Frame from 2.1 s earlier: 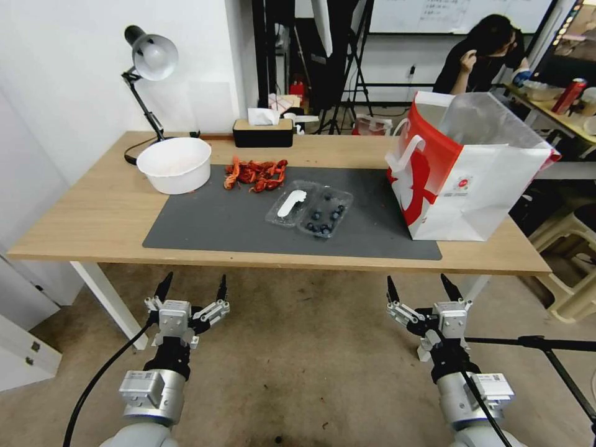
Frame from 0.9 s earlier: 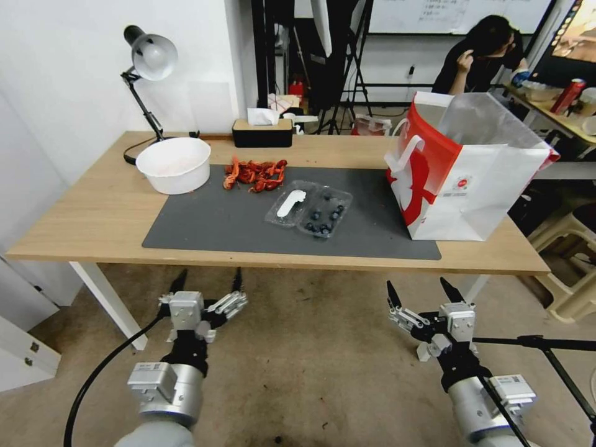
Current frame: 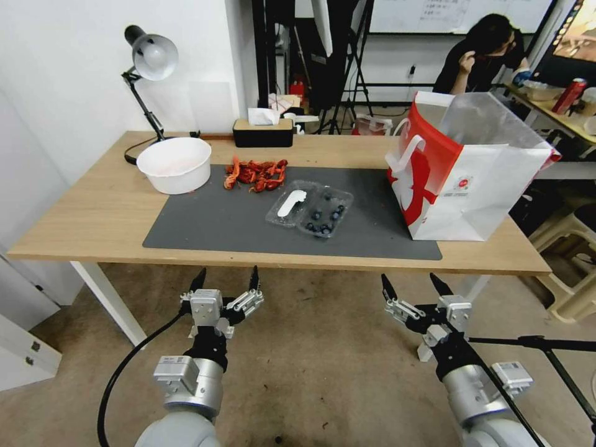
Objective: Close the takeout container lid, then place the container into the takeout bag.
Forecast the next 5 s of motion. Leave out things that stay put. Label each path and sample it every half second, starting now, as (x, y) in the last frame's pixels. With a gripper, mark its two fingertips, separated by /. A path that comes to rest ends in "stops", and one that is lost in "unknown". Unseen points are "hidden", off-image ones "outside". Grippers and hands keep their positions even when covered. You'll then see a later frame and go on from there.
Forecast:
robot's left gripper: (208, 270)/(256, 268) (207, 271)/(255, 270) (201, 274)/(249, 271) (199, 277)/(246, 273) stops
robot's right gripper: (430, 275)/(383, 276) (406, 245)/(367, 243) (367, 232)/(331, 227) (365, 227)/(327, 219) (364, 224)/(327, 217) (364, 227)/(326, 220) (364, 232)/(326, 225) (364, 234)/(327, 227) (368, 235)/(331, 228) (378, 234)/(340, 226) (393, 235)/(355, 226)

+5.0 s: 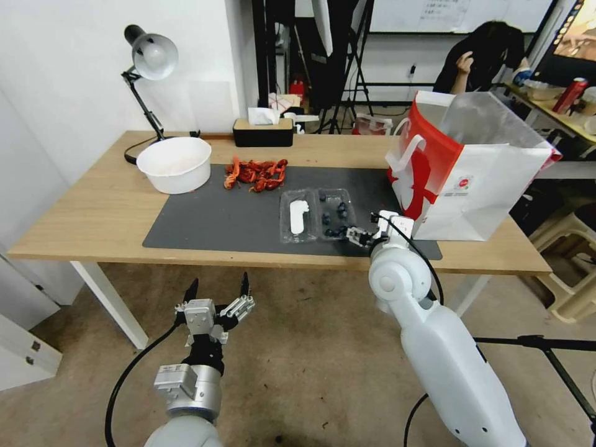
robot's left gripper: (200, 280)/(246, 274) (200, 279)/(246, 274) (203, 276)/(250, 271) (210, 273)/(255, 270) (219, 275)/(258, 261) (286, 253)/(302, 225) (330, 255)/(345, 225) (330, 246)/(345, 217) (324, 244)/(339, 214) (322, 247)/(338, 217) (318, 246)/(333, 216)
robot's right gripper: (393, 235)/(355, 226) (397, 228)/(358, 220) (409, 203)/(366, 210) (426, 250)/(380, 258) (420, 267)/(377, 274) (430, 278)/(385, 283) (434, 283)/(388, 287) (430, 286)/(386, 290) (429, 287)/(385, 291) (429, 288)/(385, 292) (431, 292)/(387, 295)

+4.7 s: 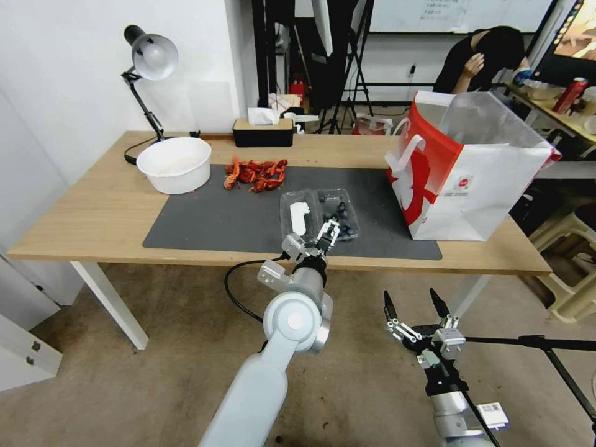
clear plastic takeout container: (319, 216) (319, 216) (319, 216) (319, 216) (319, 210) (325, 209) (331, 209) (334, 208) stops
robot's left gripper: (321, 246)/(337, 216) (317, 246)/(332, 216) (314, 245)/(327, 214) (310, 242)/(322, 211) (310, 229)/(320, 198) (312, 218)/(321, 188) (314, 212)/(324, 183) (317, 208)/(330, 184) (324, 209)/(340, 191) (329, 197)/(343, 180) (344, 196)/(349, 189)
robot's right gripper: (430, 290)/(387, 293) (430, 293)/(387, 295) (431, 297)/(387, 299) (430, 300)/(386, 303) (430, 303)/(385, 305) (430, 303)/(386, 306) (430, 305)/(385, 308) (429, 307)/(385, 310) (432, 310)/(387, 313) stops

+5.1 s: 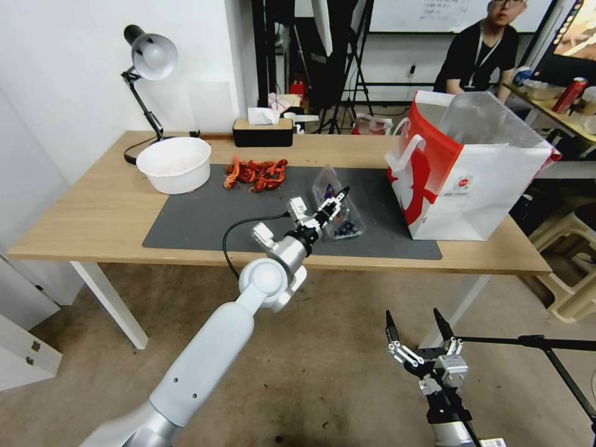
robot's left gripper: (345, 196)/(350, 190) (352, 200)/(352, 200) (355, 207)/(355, 207) (348, 218)/(348, 218) (346, 219)/(346, 218) (346, 219)/(346, 219) (345, 219)/(345, 219) (343, 218)/(344, 218) (343, 216)/(343, 216) (342, 215)/(342, 214) (336, 207)/(336, 207)
robot's right gripper: (434, 310)/(388, 312) (434, 309)/(389, 312) (435, 306)/(389, 309) (440, 290)/(394, 291) (446, 240)/(413, 229) (415, 218)/(396, 197) (386, 213)/(367, 189) (378, 211)/(358, 187) (358, 213)/(347, 201) (354, 213)/(353, 212) (354, 213)/(354, 213)

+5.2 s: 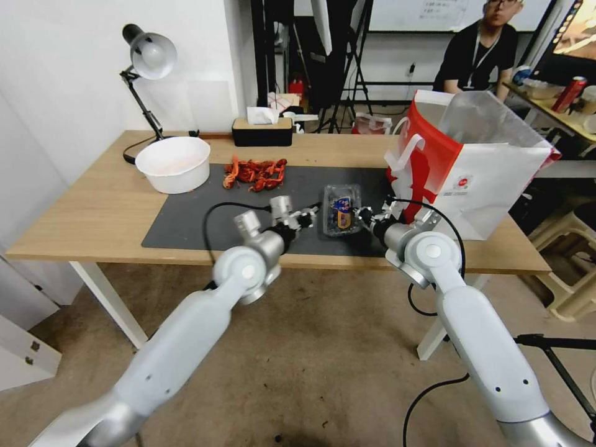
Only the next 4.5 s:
clear plastic takeout container: (342, 210) (348, 191) (372, 132) (447, 52) (480, 77) (473, 104) hidden hidden hidden hidden
robot's left gripper: (319, 205)/(319, 205) (281, 209)/(296, 210) (240, 230)/(275, 235) (227, 237)/(264, 242) (232, 241)/(269, 245) (232, 244)/(269, 248) (232, 244)/(268, 248) (232, 243)/(268, 247) (220, 241)/(258, 245) (196, 248)/(237, 253)
robot's right gripper: (352, 209)/(352, 209) (357, 189)/(357, 189) (383, 136)/(383, 136) (466, 57)/(466, 57) (510, 70)/(510, 69) (504, 95)/(492, 89) (512, 110)/(478, 93) (507, 93)/(463, 77) (441, 122)/(397, 126) (434, 208)/(391, 214)

